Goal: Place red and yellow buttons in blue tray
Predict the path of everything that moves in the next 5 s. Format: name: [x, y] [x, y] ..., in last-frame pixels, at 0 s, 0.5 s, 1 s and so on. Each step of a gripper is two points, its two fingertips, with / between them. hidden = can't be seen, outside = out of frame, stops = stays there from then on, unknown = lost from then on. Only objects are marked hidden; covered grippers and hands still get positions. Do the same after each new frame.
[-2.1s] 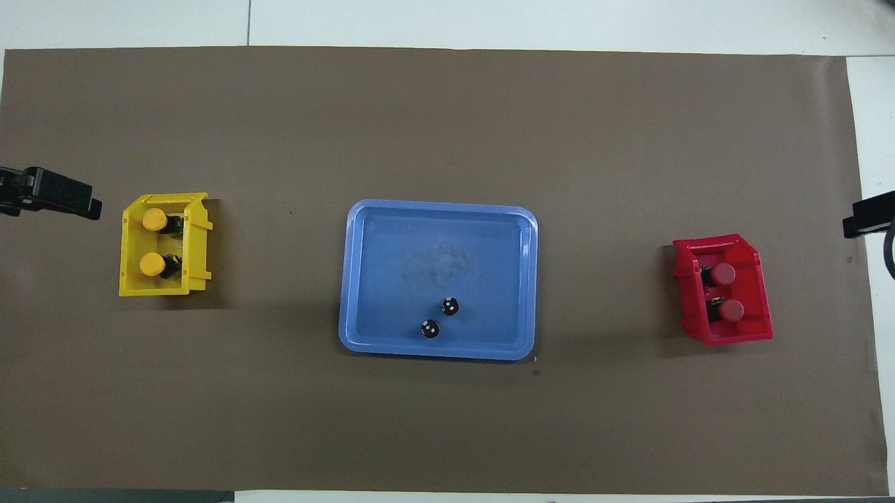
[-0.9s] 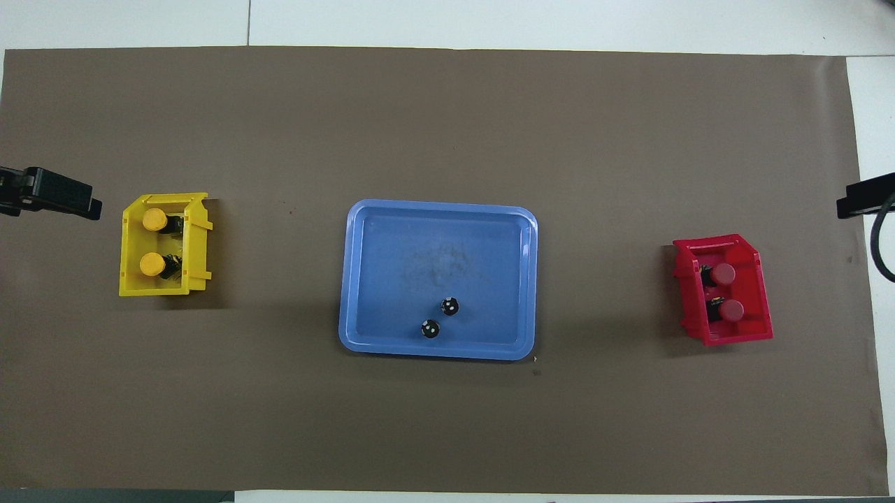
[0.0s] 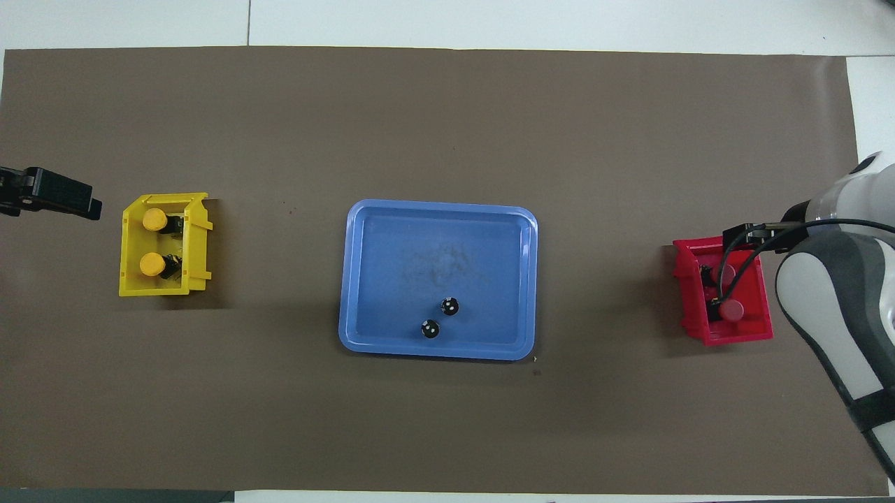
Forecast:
red push button: [719, 274] [719, 274] [719, 274] [720, 270] [705, 233] [606, 201] hidden hidden [445, 245] stops
robot's left gripper: [90, 209]/[14, 207] [90, 209]/[14, 207] [92, 216]/[17, 213] [93, 216]/[18, 214] [83, 217]/[7, 218] [130, 216]/[69, 217] [153, 219]/[112, 221] [170, 207]/[135, 209] [164, 208]/[129, 209] [169, 214]/[139, 215] [147, 193]/[122, 194]
robot's right gripper: [777, 245]/[728, 245] [751, 262]/[711, 261] [741, 268]/[707, 269] [734, 268]/[712, 268] [751, 210]/[724, 212] [548, 214]/[522, 210] [468, 232]/[445, 229] [460, 242]/[436, 239] [527, 199]/[472, 191] [744, 257]/[684, 258] [766, 302]/[723, 306]

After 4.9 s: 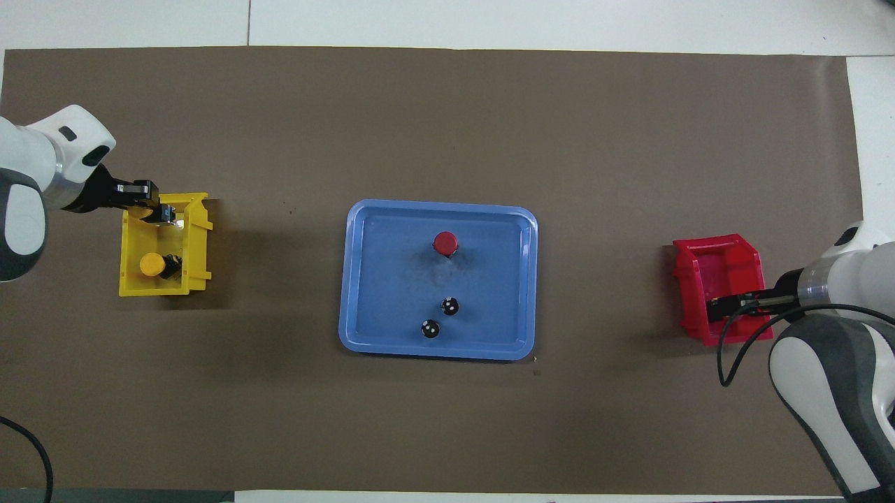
red push button: [726, 310] [726, 310] [726, 310] [726, 310] [727, 299] [706, 256] hidden hidden hidden [503, 247] [503, 247]
yellow push button: [151, 211] [289, 207] [377, 239] [400, 250] stops
robot's left gripper: [153, 202]/[129, 203] [294, 192]/[268, 195] [385, 229]/[362, 232] [410, 238]/[387, 240] [404, 226]/[352, 232] [239, 205]/[176, 208] [160, 227]/[117, 231] [165, 248]/[130, 249] [163, 254]/[128, 255] [170, 258]/[139, 259] [147, 252]/[123, 253]
robot's right gripper: [769, 302]/[724, 306] [756, 296]/[717, 302] [747, 298]/[710, 303] [746, 304]/[712, 310] [744, 300]/[722, 305] [713, 245]/[687, 248] [561, 244]/[536, 242] [524, 249]/[502, 246] [519, 250]/[496, 247] [611, 195]/[554, 179] [839, 209]/[763, 193]

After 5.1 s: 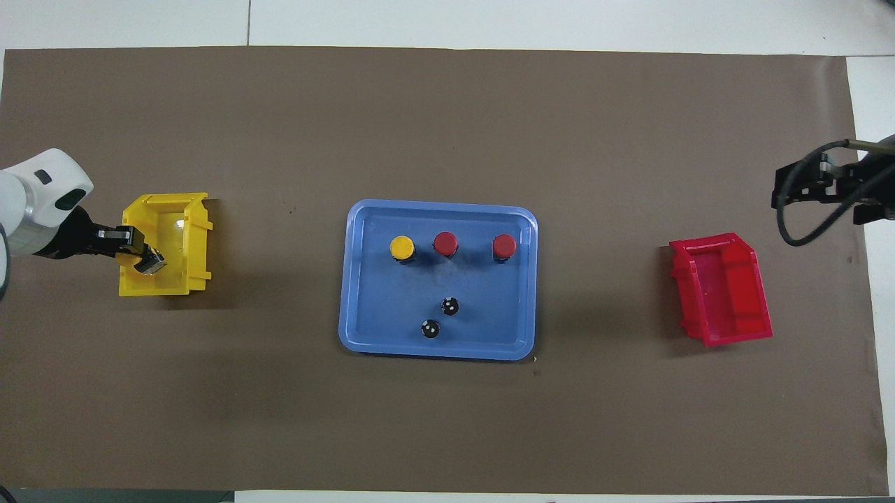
yellow push button: [141, 258] [269, 245] [372, 247] stops
robot's left gripper: [140, 248]/[116, 249] [273, 232]/[247, 234] [382, 235]/[359, 239] [382, 235]/[360, 239] [379, 236]/[357, 240] [373, 234]/[351, 239] [375, 232]/[340, 239] [325, 221]/[269, 233] [160, 224]/[92, 223] [85, 230]/[16, 223] [77, 226]/[6, 218]
robot's right gripper: [861, 214]/[783, 200] outside/[848, 216] outside/[843, 223] outside/[841, 224] outside/[841, 226] stops

